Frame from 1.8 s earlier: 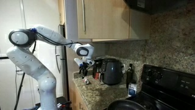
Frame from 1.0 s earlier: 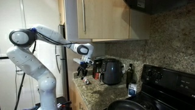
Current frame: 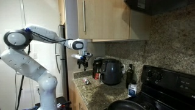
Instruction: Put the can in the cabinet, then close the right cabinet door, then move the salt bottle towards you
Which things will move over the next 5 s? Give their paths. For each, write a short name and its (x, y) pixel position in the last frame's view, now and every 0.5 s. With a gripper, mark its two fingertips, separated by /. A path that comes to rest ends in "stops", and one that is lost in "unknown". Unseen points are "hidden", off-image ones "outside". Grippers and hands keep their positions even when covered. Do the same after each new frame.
gripper: (85, 71)/(80, 69) (82, 65)/(77, 64) (86, 73)/(81, 72) (86, 73)/(81, 72) (88, 77)/(82, 76) (88, 77)/(82, 77) (87, 76)/(81, 76) (86, 77)/(79, 77) (88, 76)/(82, 76) (90, 73)/(84, 74) (85, 76)/(78, 75)

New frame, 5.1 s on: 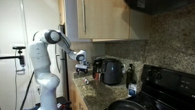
red and silver can: (86, 81) (86, 81) (86, 81) (86, 81) (86, 81) (87, 81) (86, 80) (85, 72) (84, 64) (87, 60) (90, 55)
gripper: (85, 76)/(79, 75) (90, 71)/(84, 72) (90, 71)/(84, 72) (90, 71)/(84, 72) (91, 80)/(85, 80) (90, 82)/(85, 82) (88, 82)/(86, 82) (88, 71)/(86, 71) (86, 64)/(85, 64) (88, 61)/(87, 61) (90, 56)/(89, 56)

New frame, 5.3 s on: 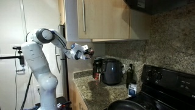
red and silver can: (91, 53) (92, 50) (99, 43) (94, 45) (89, 47) (84, 48) (82, 47) hidden hidden hidden hidden
gripper: (92, 55)/(91, 54) (92, 51)/(91, 51) (101, 45)/(100, 45) (100, 45)/(99, 45) (90, 58)/(90, 57) (84, 50)/(83, 49) (83, 47)/(82, 46) (88, 29)/(87, 28) (94, 26)/(93, 25) (106, 19)/(105, 17) (112, 25)/(111, 23)

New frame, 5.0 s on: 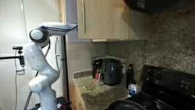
gripper: (112, 25)/(111, 23) (109, 31)/(109, 30) (112, 32)/(112, 30) (114, 32)/(114, 31) (111, 30)/(112, 26) (93, 25)/(96, 19) (80, 22)/(83, 17) (78, 18)/(80, 11) (81, 11)/(82, 1) (79, 8)/outside (78, 7)/outside

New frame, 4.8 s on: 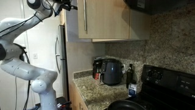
gripper: (78, 7)/outside (79, 9)/outside (79, 8)/outside (81, 10)/outside (81, 4)/outside (86, 6)/outside (86, 5)/outside (83, 0)/outside outside outside outside

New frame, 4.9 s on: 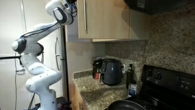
gripper: outside outside (83, 3)/outside (79, 8)/outside (77, 7)/outside outside outside outside outside outside outside

